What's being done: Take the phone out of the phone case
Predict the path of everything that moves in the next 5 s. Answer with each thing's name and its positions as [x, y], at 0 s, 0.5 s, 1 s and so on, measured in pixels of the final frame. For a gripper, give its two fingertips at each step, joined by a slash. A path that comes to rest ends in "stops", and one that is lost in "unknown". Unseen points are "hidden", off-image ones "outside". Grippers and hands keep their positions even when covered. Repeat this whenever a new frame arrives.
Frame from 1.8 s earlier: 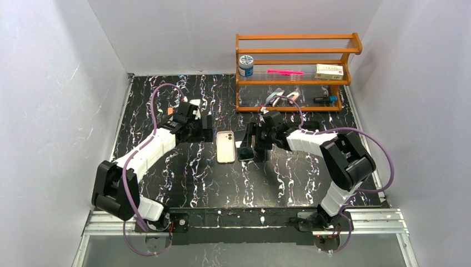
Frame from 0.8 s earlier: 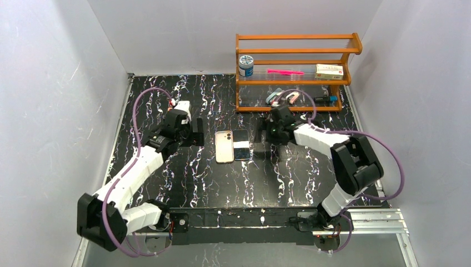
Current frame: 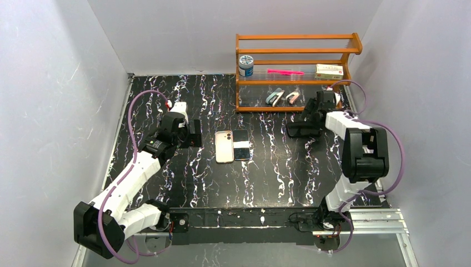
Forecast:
black phone with purple edge: [304, 130] [304, 130] [309, 136] [312, 141] [313, 142] [313, 142] [313, 142] [313, 142] [304, 143] [286, 145] [268, 146]
black phone case: [304, 130] [304, 130] [309, 136] [312, 141] [313, 142] [313, 142] [313, 142] [313, 142] [304, 143] [286, 145] [268, 146]
robot's left gripper: [179, 139]/[200, 137] [179, 139]/[200, 137] [179, 139]/[200, 138] [179, 139]/[200, 138] [179, 139]/[200, 138] [179, 139]/[200, 138] [179, 139]/[200, 138] [180, 139]/[201, 138] [185, 139]/[205, 138] [197, 139]/[215, 138] [214, 144]/[230, 141]
robot's right gripper: [303, 119]/[321, 128] [295, 119]/[313, 124] [299, 127]/[318, 132] [313, 139]/[332, 147] [308, 133]/[326, 144] [310, 131]/[327, 142] [309, 133]/[327, 143] [308, 134]/[324, 143] [305, 134]/[320, 142] [282, 138]/[295, 146] [265, 139]/[277, 144]

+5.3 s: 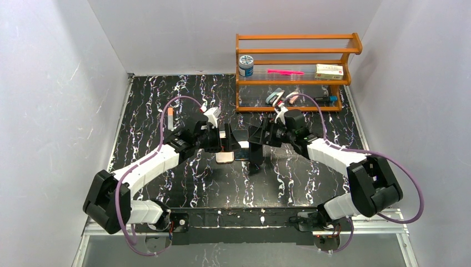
black phone with purple edge: [255, 146] [242, 142] [237, 139] [231, 139] [224, 129] [221, 122] [225, 121] [225, 123] [224, 128] [223, 128] [220, 126]
black phone case: [255, 146] [242, 142] [237, 139] [231, 139] [224, 129] [221, 122] [225, 121] [225, 123] [224, 128] [223, 128] [220, 126]
robot's left gripper: [225, 148]/[241, 147] [229, 147]/[244, 145] [228, 149]/[239, 146] [230, 145]/[233, 144] [227, 144]/[228, 144] [222, 125]/[223, 125] [229, 128]/[229, 127] [225, 124]/[226, 122] [223, 118]/[224, 116] [222, 116]/[223, 116] [215, 114]/[215, 113]
robot's right gripper: [249, 139]/[261, 142] [235, 136]/[247, 137] [230, 135]/[242, 135] [224, 135]/[236, 136] [222, 135]/[233, 136] [227, 143]/[231, 144] [232, 137]/[232, 137] [233, 138]/[233, 138] [233, 143]/[233, 143] [233, 140]/[232, 140] [226, 144]/[226, 144]

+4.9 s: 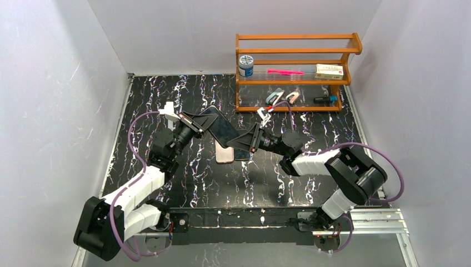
robot's left gripper: [216, 115]/[216, 114] [212, 115]/[212, 114] [211, 114]/[211, 113] [212, 113]/[212, 112] [213, 113]/[213, 112] [212, 113]/[213, 112] [223, 114]/[224, 114] [225, 119]/[226, 119] [227, 120]/[227, 120] stops
robot's right gripper: [227, 143]/[227, 143] [221, 146]/[221, 145] [219, 146]/[219, 146] [219, 145]/[219, 144] [220, 148]/[220, 146] [229, 142]/[231, 136] [235, 153]/[237, 143] [231, 155]/[230, 145] [228, 153]/[227, 147] [229, 154]/[228, 151] [228, 155]/[227, 152]

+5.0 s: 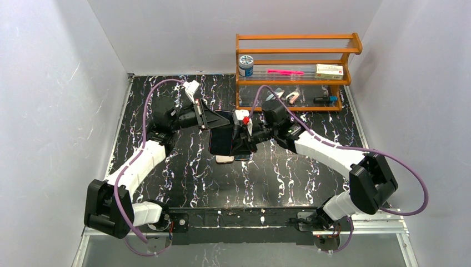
black phone with purple edge: [222, 133] [221, 128] [219, 123] [218, 123] [218, 121] [219, 121] [219, 122] [219, 124] [220, 123] stops
black phone case: [222, 133] [221, 128] [219, 123] [218, 123] [218, 121] [219, 121] [219, 122] [219, 124] [220, 123] stops
robot's left gripper: [229, 121]/[229, 121] [227, 116]/[227, 116] [220, 110]/[221, 110] [218, 109]/[219, 109] [219, 108]/[220, 108] stops
robot's right gripper: [228, 155]/[227, 151] [228, 147]/[228, 143] [234, 142]/[240, 133] [232, 144]/[233, 142] [231, 143]/[231, 142] [231, 141]/[231, 141] [231, 143]/[231, 143] [231, 144]/[231, 144] [233, 142]/[233, 142] stops

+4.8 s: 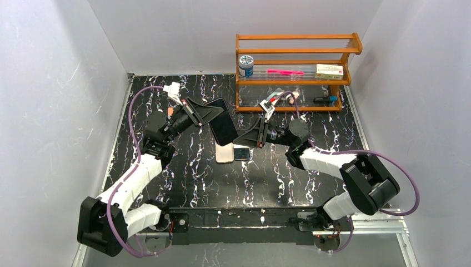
black phone with purple edge: [222, 122] [223, 120] [225, 121] [225, 121] [224, 122] [229, 129] [230, 129] [234, 121] [240, 116] stops
black phone case: [222, 122] [223, 120] [225, 121] [225, 121] [224, 122] [229, 129] [230, 129] [234, 121] [240, 116] stops
robot's left gripper: [223, 110]/[223, 110] [223, 107]/[223, 107] [223, 109]/[224, 109] [223, 109]/[224, 109] [223, 111]/[223, 111] [231, 120]/[231, 120] [234, 118]/[234, 118] [232, 116]/[234, 116] [214, 121]/[227, 124] [216, 127]/[229, 131] [223, 126]/[233, 130]
robot's right gripper: [233, 140]/[233, 140] [235, 139]/[235, 138] [237, 138]/[239, 137] [237, 137]/[239, 136] [237, 139]/[237, 137] [233, 135]/[233, 134] [232, 135]/[232, 135] [233, 133]/[233, 133] [242, 123]/[242, 123] stops

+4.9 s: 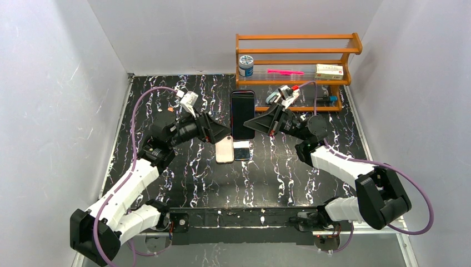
black phone with purple edge: [243, 114] [241, 116] [240, 121] [240, 137] [254, 135] [260, 140] stops
black phone case: [243, 114] [241, 116] [239, 115] [230, 109] [210, 121] [200, 144] [202, 148] [206, 148] stops
robot's left gripper: [222, 126]/[233, 130] [228, 125]/[235, 128] [235, 124]/[235, 124] [229, 116]/[230, 116] [207, 127]/[208, 127] [198, 151]/[198, 151] [198, 153]/[199, 153] [203, 154]/[204, 154] [202, 157]/[216, 151] [194, 158]/[211, 152] [187, 154]/[205, 150]
robot's right gripper: [244, 122]/[244, 122] [244, 124]/[244, 123] [242, 126]/[242, 126] [240, 146]/[240, 146] [255, 141]/[256, 141] [262, 144]/[262, 144] [257, 145]/[257, 146] [256, 147]/[258, 148] [252, 142]/[261, 146] [249, 142]/[263, 145] [253, 140]/[270, 142]

